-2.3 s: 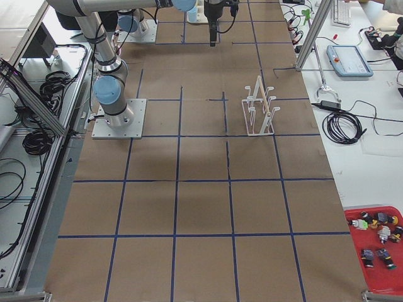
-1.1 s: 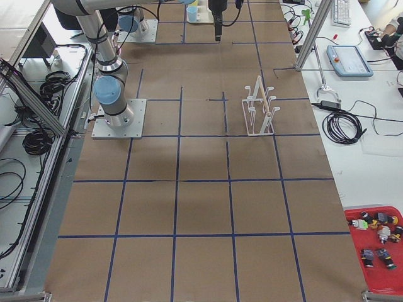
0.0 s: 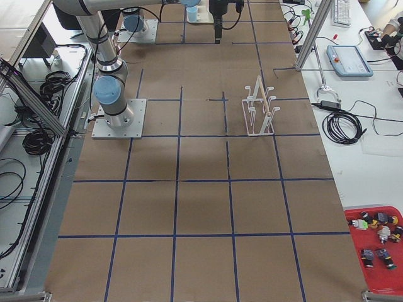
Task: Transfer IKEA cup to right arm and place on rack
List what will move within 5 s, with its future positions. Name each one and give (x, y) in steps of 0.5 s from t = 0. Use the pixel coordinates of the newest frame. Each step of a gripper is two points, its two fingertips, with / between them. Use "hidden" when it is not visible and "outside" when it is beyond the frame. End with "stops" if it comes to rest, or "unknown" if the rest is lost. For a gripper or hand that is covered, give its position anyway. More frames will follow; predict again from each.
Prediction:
robot's left gripper: outside outside outside/(212, 4) (216, 9)/(216, 15) (215, 13)/(215, 19) (212, 14)/(212, 19) (211, 14)/(211, 14) outside outside outside (240, 7)/(240, 7)
robot's right gripper: (217, 31)/(217, 44) (215, 31)/(216, 44) (216, 31)/(216, 44) (216, 32)/(216, 45) (216, 33)/(216, 46) (216, 35)/(216, 48) (215, 36)/(216, 48) (215, 37)/(215, 50) stops

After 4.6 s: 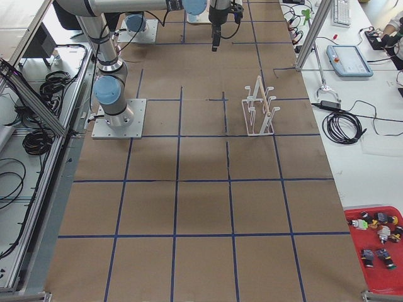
robot's left gripper: outside (239, 9)/(239, 9) (231, 18)/(231, 18) (228, 19)/(228, 19) (228, 21)/(227, 21) stops
robot's right gripper: (214, 39)/(214, 51) (213, 38)/(214, 51) (216, 37)/(216, 50) (222, 25)/(221, 41) (234, 10)/(228, 29) (238, 14)/(228, 31) (237, 26)/(228, 41) (236, 34)/(226, 48) (237, 32)/(226, 45) (236, 27)/(225, 40) (235, 27)/(224, 40)

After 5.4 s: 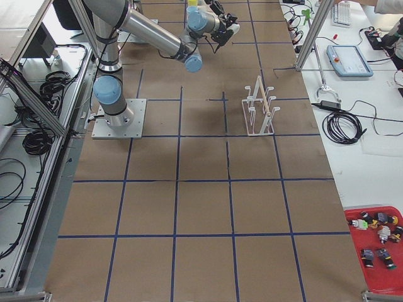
white cup: (232, 26) (232, 26) (232, 26) (232, 26) (232, 26) (232, 26) (232, 26) (232, 26) (237, 29) (243, 32) (249, 36)
robot's left gripper: (227, 22)/(226, 22) (227, 22)/(226, 22) (227, 22)/(226, 22) (226, 22)/(226, 22) (226, 22)/(226, 22) (226, 22)/(226, 22) (226, 22)/(226, 22) (227, 22)/(226, 21) (227, 18)/(223, 16) (223, 12)/(220, 11) (212, 5)/(212, 6)
robot's right gripper: (237, 24)/(226, 37) (236, 23)/(226, 36) (238, 21)/(227, 34) (239, 21)/(229, 34) (239, 21)/(229, 34) (238, 23)/(230, 33) (238, 23)/(230, 32) (238, 23)/(230, 32) (238, 23)/(230, 32) (240, 25)/(233, 35) (251, 31)/(244, 42)

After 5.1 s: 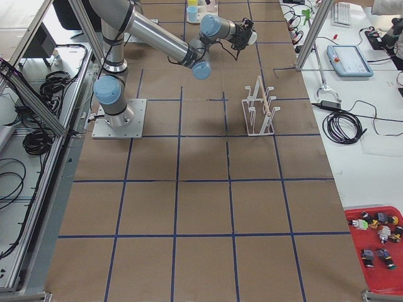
white cup: (250, 36) (261, 43) (273, 50) (280, 56) (281, 63) (283, 70) (282, 74) (280, 78) (278, 81) (277, 82) (275, 86)
robot's left gripper: (210, 5)/(211, 6) (202, 3)/(205, 6) outside/(202, 1) outside outside outside outside outside outside outside/(190, 0) (190, 7)/(191, 13)
robot's right gripper: (254, 32)/(247, 44) (264, 38)/(262, 52) (278, 44)/(279, 57) (286, 53)/(287, 65) (289, 59)/(291, 70) (287, 64)/(290, 75) (287, 69)/(288, 80) (283, 73)/(285, 84) (282, 74)/(284, 85) (281, 76)/(283, 86) (279, 77)/(280, 88)

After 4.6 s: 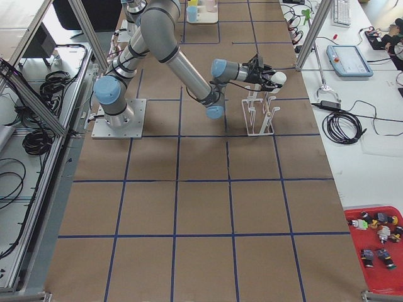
white cup: (277, 82) (275, 87) (273, 92) (271, 94) stops
robot's left gripper: outside/(190, 2) (190, 8)/(191, 14) (190, 13)/(191, 19) (190, 13)/(191, 19) (191, 14)/(192, 16) (199, 3)/(199, 4) outside outside outside (244, 1)/(244, 2) (236, 14)/(236, 14)
robot's right gripper: (281, 76)/(283, 86) (279, 77)/(280, 87) (276, 74)/(278, 88) (278, 70)/(280, 85) (280, 55)/(283, 70) (278, 39)/(281, 56) (274, 26)/(274, 46) (266, 25)/(264, 44) (260, 24)/(254, 42) (252, 21)/(245, 38) (250, 20)/(243, 37)

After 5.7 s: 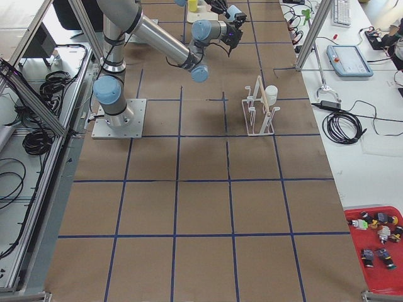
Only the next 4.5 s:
light blue cup: (234, 13) (236, 20) (238, 26) stops
robot's left gripper: (231, 18)/(231, 18) (231, 25)/(231, 25) (233, 28)/(233, 28) (232, 27)/(232, 28) (232, 27)/(232, 27) (232, 28)/(232, 28) (232, 28)/(232, 28) (232, 28)/(232, 28) (233, 26)/(231, 27) (233, 20)/(225, 26)

